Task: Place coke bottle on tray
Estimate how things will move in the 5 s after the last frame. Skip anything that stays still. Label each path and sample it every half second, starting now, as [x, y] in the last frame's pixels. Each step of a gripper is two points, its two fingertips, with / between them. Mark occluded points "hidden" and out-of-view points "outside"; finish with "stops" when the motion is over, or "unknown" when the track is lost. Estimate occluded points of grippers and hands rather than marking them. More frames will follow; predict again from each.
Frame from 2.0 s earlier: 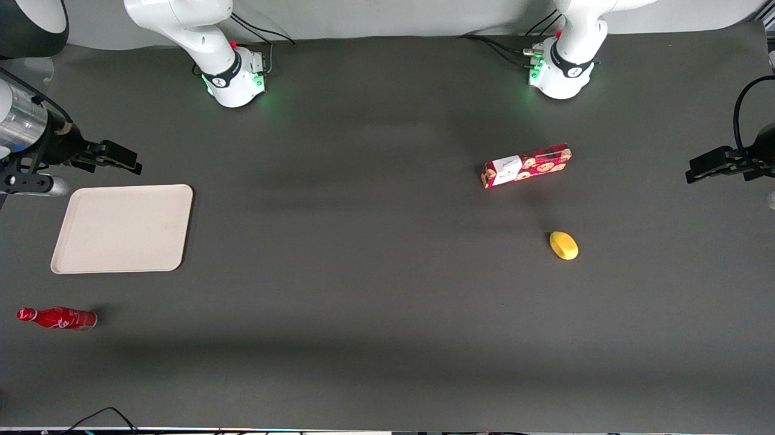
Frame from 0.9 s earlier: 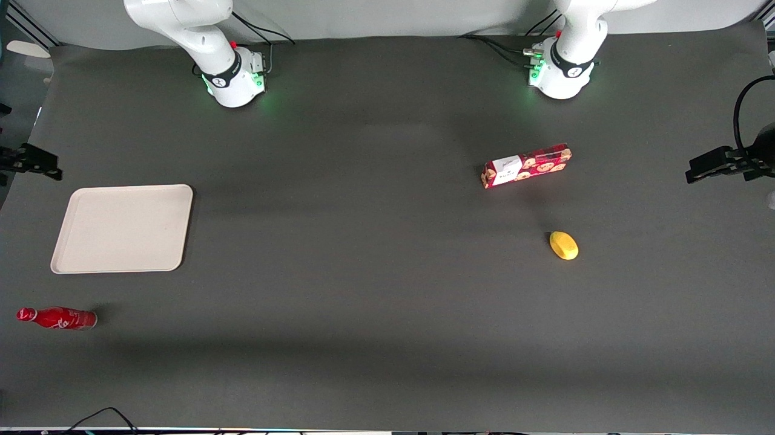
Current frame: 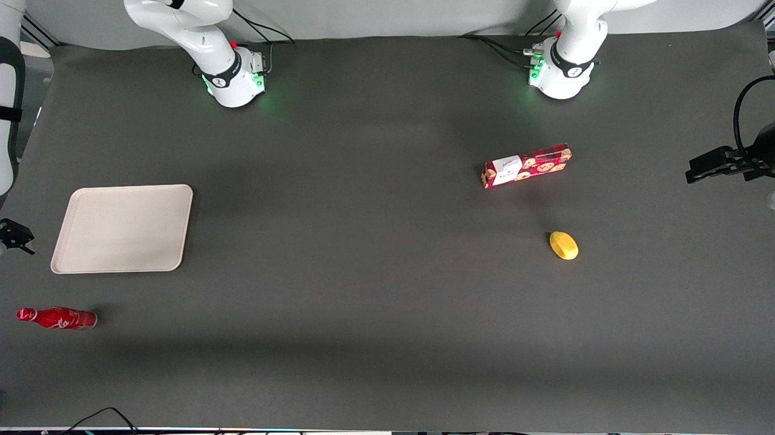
gripper: outside/[30, 254] outside/[14, 267] outside/[27, 286] outside/[40, 288] [4, 313]/[45, 287] outside/[40, 300] [7, 333]/[45, 306] [12, 331]/[45, 307] [18, 327]/[40, 311] [24, 324]/[37, 315] [25, 322]/[38, 312]

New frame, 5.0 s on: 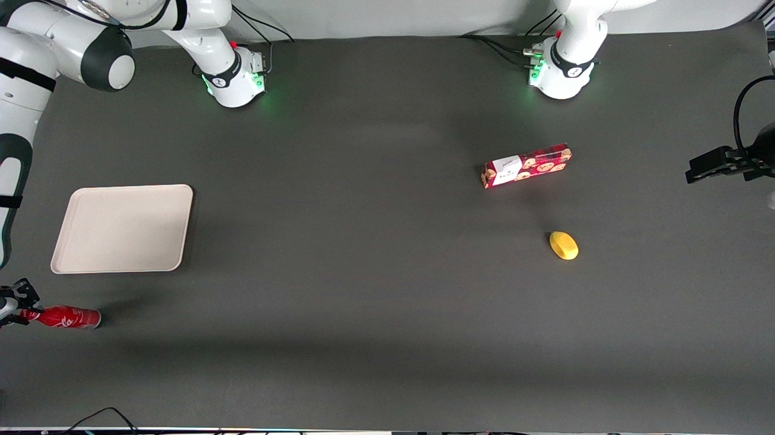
red coke bottle: [64, 317] [60, 292] [42, 246] [14, 177] [19, 173] [33, 187] [44, 190] [56, 191] [64, 193] stops
gripper: [26, 322]/[39, 313] [19, 299]/[32, 290] outside/[5, 244] outside outside outside/[5, 179] [7, 184]/[22, 180] [24, 188]/[37, 185] [31, 191]/[43, 187] [20, 196]/[51, 186] [3, 198]/[42, 182]

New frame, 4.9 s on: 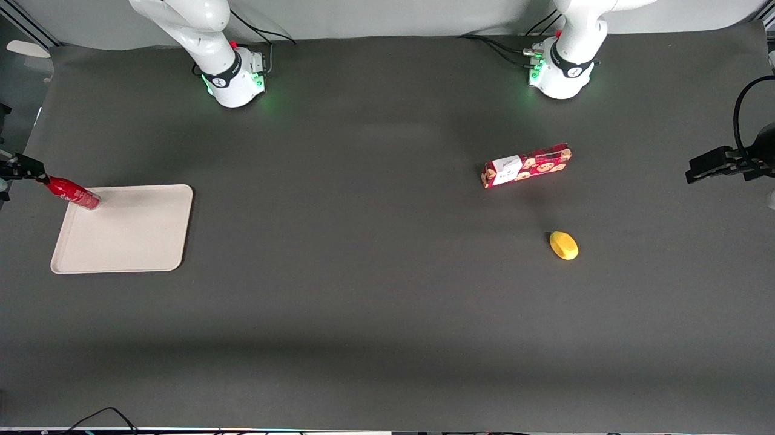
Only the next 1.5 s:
gripper: [9, 198]/[47, 184] [3, 193]/[47, 177] [44, 189]/[89, 176] [72, 177]/[119, 170]

